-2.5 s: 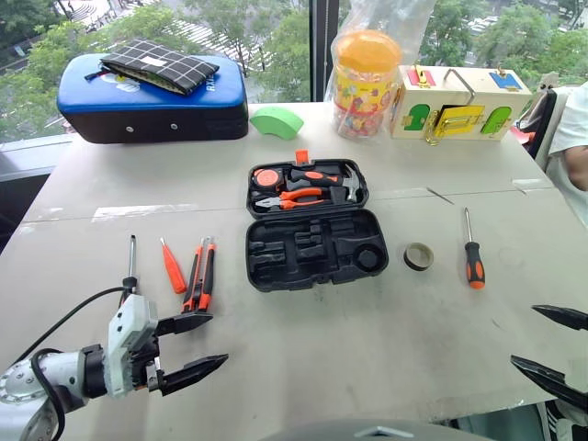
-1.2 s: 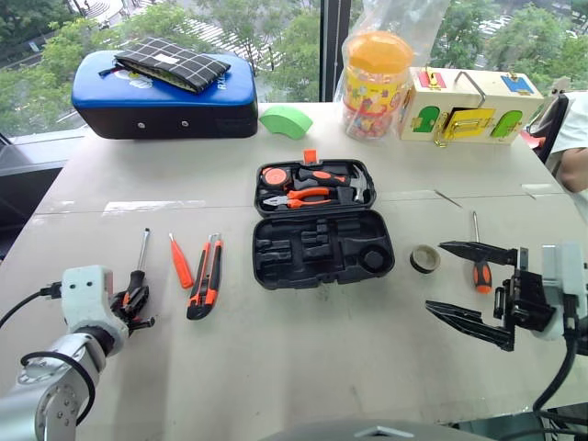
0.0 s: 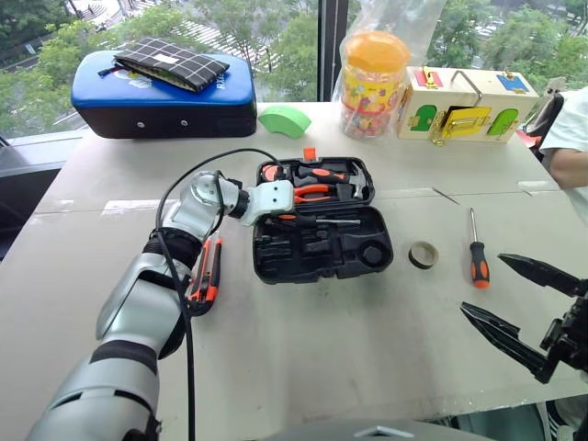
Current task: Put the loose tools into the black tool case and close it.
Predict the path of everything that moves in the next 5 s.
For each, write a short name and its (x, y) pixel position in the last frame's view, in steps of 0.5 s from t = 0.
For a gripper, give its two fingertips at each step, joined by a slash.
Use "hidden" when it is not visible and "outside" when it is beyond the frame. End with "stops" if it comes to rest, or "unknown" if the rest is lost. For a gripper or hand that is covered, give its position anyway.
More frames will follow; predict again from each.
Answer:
black tool case: (320, 221) (315, 214) (311, 209) (308, 209) (308, 209) (302, 211) (297, 212) (291, 213) (285, 215) stops
black and orange screwdriver: (316, 220) (307, 214) (300, 210) (298, 211) (298, 212) (293, 213) (288, 214) (282, 215) (275, 218) stops
black and orange screwdriver: (477, 249) (478, 250) (477, 251) (476, 249) (476, 247) (412, 237) (348, 227) (307, 220) stops
orange voltage tester pen: (180, 262) (180, 261) (177, 261) (174, 263) (175, 264) (169, 267) (163, 270) (156, 274) (148, 279) stops
orange and black utility knife: (206, 275) (206, 274) (204, 275) (202, 277) (202, 278) (197, 281) (192, 283) (186, 287) (179, 292) stops
roll of black tape: (423, 255) (424, 256) (423, 256) (421, 256) (421, 255) (416, 254) (412, 253) (406, 252) stops
left gripper: (296, 216)/(296, 224) (285, 207)/(285, 217) (277, 192)/(276, 206) (290, 201)/(289, 210) (312, 229)/(312, 236) (266, 243)/(274, 261) (219, 257)/(236, 285) (198, 262)/(221, 298) (206, 255)/(231, 289) (212, 252)/(236, 283) (211, 255)/(234, 285)
right gripper: (497, 255)/(461, 304) (498, 256)/(462, 306) (498, 260)/(462, 304) (494, 262)/(463, 283) (487, 264)/(462, 262) (422, 246)/(407, 248) (358, 228)/(352, 234) (318, 215)/(319, 227) (325, 210)/(327, 243) (322, 194)/(322, 199) (339, 212)/(339, 217)

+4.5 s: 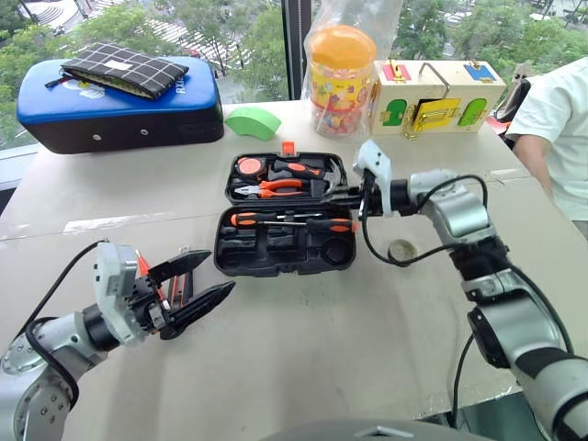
black tool case: (286, 215) (286, 215) (285, 215) (286, 215) (288, 215) (293, 214) (296, 213) (297, 212) (298, 212) (296, 213) (301, 212)
black and orange screwdriver: (276, 218) (276, 218) (275, 218) (275, 218) (278, 218) (283, 217) (286, 216) (288, 215) (288, 215) (287, 216) (292, 215)
orange voltage tester pen: (149, 279) (149, 279) (148, 279) (148, 280) (153, 278) (159, 274) (173, 265) (170, 267) (173, 266) (165, 265) (190, 224)
orange and black utility knife: (180, 292) (180, 292) (179, 292) (180, 293) (183, 292) (188, 288) (190, 285) (191, 281) (193, 280) (194, 281) (198, 277)
roll of black tape: (401, 253) (401, 253) (401, 253) (402, 253) (403, 255) (407, 255) (410, 256) (411, 256) stops
left gripper: (212, 252)/(236, 283) (211, 255)/(234, 285) (210, 258)/(234, 288) (188, 252)/(219, 274) (153, 243)/(194, 252) (154, 261)/(192, 261) (164, 266)/(183, 262) (154, 233)/(164, 231) (163, 257)/(173, 253) (162, 265)/(175, 260) (184, 227)/(197, 225)
right gripper: (322, 194)/(322, 199) (339, 212)/(339, 217) (339, 216)/(340, 221) (326, 214)/(325, 224) (322, 213)/(318, 230) (341, 217)/(329, 254) (355, 220)/(340, 272) (368, 224)/(350, 273) (374, 223)/(355, 272) (376, 224)/(358, 272) (380, 224)/(362, 273)

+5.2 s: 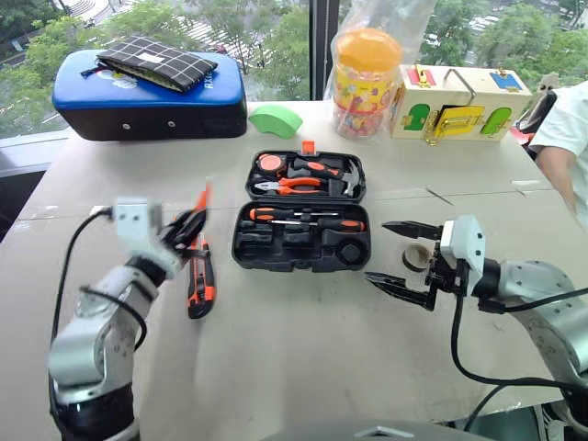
orange voltage tester pen: (199, 208) (287, 224) (280, 225) (281, 228) (279, 228) (276, 229) (274, 232) (275, 231) stops
orange and black utility knife: (200, 276) (200, 276) (203, 274) (203, 274) (201, 274) (200, 276) (198, 278) (200, 278) (211, 254) (247, 227) (286, 241)
left gripper: (193, 212)/(206, 211) (283, 222)/(285, 231) (275, 218)/(277, 232) (276, 219)/(278, 232) (276, 214)/(277, 222) (275, 219)/(276, 224) (235, 235)/(245, 235) (164, 252)/(194, 244) (197, 262)/(227, 255) (238, 225)/(252, 235) (279, 229)/(281, 254)
right gripper: (381, 224)/(364, 274) (412, 225)/(390, 274) (418, 231)/(393, 278) (418, 232)/(394, 279) (414, 229)/(390, 276) (412, 229)/(388, 276) (406, 228)/(383, 275) (390, 221)/(372, 269) (383, 220)/(369, 270) (395, 228)/(379, 277) (411, 235)/(390, 282)

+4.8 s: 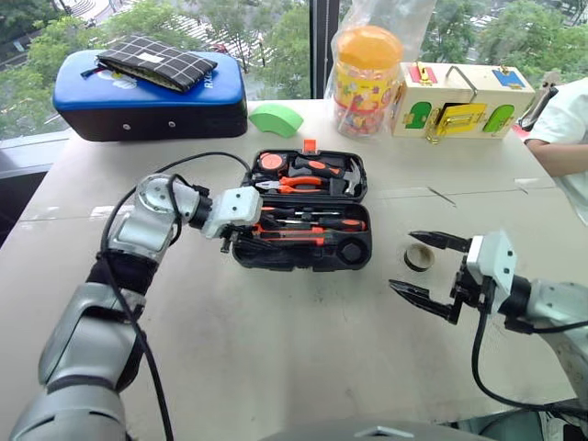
black and orange screwdriver: (295, 213) (296, 213) (290, 213) (290, 215) (289, 217) (289, 215) (288, 215) (287, 216) (288, 215) (285, 215) (283, 216)
orange voltage tester pen: (278, 230) (279, 230) (274, 231) (273, 232) (272, 233) (273, 232) (272, 233) (271, 233) (272, 232) (268, 232) (266, 234)
orange and black utility knife: (286, 237) (287, 248) (282, 251) (281, 253) (279, 255) stops
roll of black tape: (419, 257) (419, 257) (413, 255) (412, 256) (412, 256) (413, 255) (389, 254) (365, 253) (346, 251) stops
left gripper: (276, 225)/(280, 248) (283, 234)/(283, 262) (288, 225)/(288, 232) (282, 237)/(282, 243) (282, 246)/(283, 257) (306, 266)/(311, 306) (288, 259)/(297, 294) (269, 253)/(284, 283) (240, 224)/(263, 240) (236, 180)/(241, 186) (243, 175)/(245, 181)
right gripper: (409, 233)/(389, 281) (415, 237)/(392, 283) (412, 231)/(389, 277) (412, 230)/(389, 276) (414, 231)/(392, 271) (405, 249)/(396, 270) (382, 247)/(375, 270) (359, 244)/(353, 271) (342, 225)/(337, 255) (341, 183)/(341, 187) (353, 177)/(353, 182)

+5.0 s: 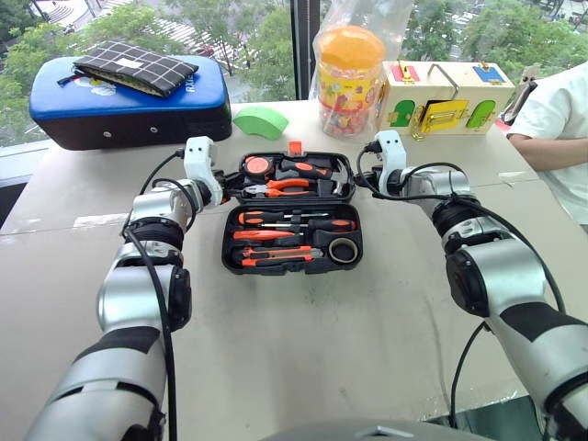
black tool case: (293, 213) (301, 266) (301, 295) (307, 291) (310, 288) (311, 288) (315, 266) (327, 213) (322, 229) (325, 242) (318, 221)
black and orange screwdriver: (283, 216) (289, 269) (292, 296) (296, 292) (299, 289) (300, 289) (304, 271) (316, 228) (306, 228) hidden hidden
black and orange screwdriver: (308, 225) (317, 278) (319, 312) (323, 309) (326, 304) (326, 304) (331, 285) (341, 236) (333, 230) hidden hidden
orange voltage tester pen: (266, 234) (272, 296) (267, 322) (273, 318) (276, 313) (277, 313) (284, 295) (302, 250) (296, 247) hidden hidden
orange and black utility knife: (277, 255) (287, 323) (277, 356) (283, 351) (287, 346) (288, 346) (296, 325) (317, 272) (309, 267) hidden hidden
roll of black tape: (343, 251) (363, 310) (359, 359) (364, 354) (367, 348) (367, 348) (372, 323) (384, 260) (377, 249) hidden hidden
left gripper: (243, 175)/(245, 181) (233, 221)/(235, 227) (248, 234)/(250, 239) (252, 232)/(254, 236) (254, 229)/(256, 234) (254, 229)/(256, 234) (255, 215)/(257, 221) (256, 181)/(259, 188) (245, 216)/(249, 223) (232, 264)/(234, 268) (263, 253)/(264, 257)
right gripper: (353, 177)/(353, 182) (359, 209)/(359, 213) (359, 224)/(360, 229) (359, 221)/(360, 225) (358, 225)/(359, 229) (369, 237)/(370, 242) (377, 220)/(378, 224) (384, 169)/(385, 174) (410, 210)/(406, 217) (396, 273)/(395, 278) (383, 217)/(385, 222)

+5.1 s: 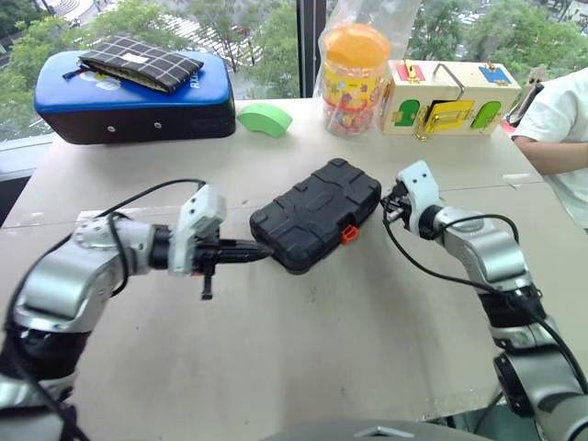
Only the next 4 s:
black tool case: (316, 216) (312, 216) (311, 217) stops
left gripper: (272, 248)/(272, 253) (305, 237)/(305, 242) (304, 239)/(304, 243) (300, 238)/(300, 243) (303, 241)/(303, 245) (303, 242)/(303, 246) (280, 252)/(286, 262) (250, 265)/(265, 282) (220, 277)/(243, 301)
right gripper: (381, 199)/(383, 205) (364, 235)/(365, 240) (340, 242)/(341, 246) (345, 227)/(345, 232) (332, 199)/(334, 204) (341, 239)/(342, 243) (367, 238)/(362, 252) (402, 238)/(389, 264) (436, 239)/(415, 277)

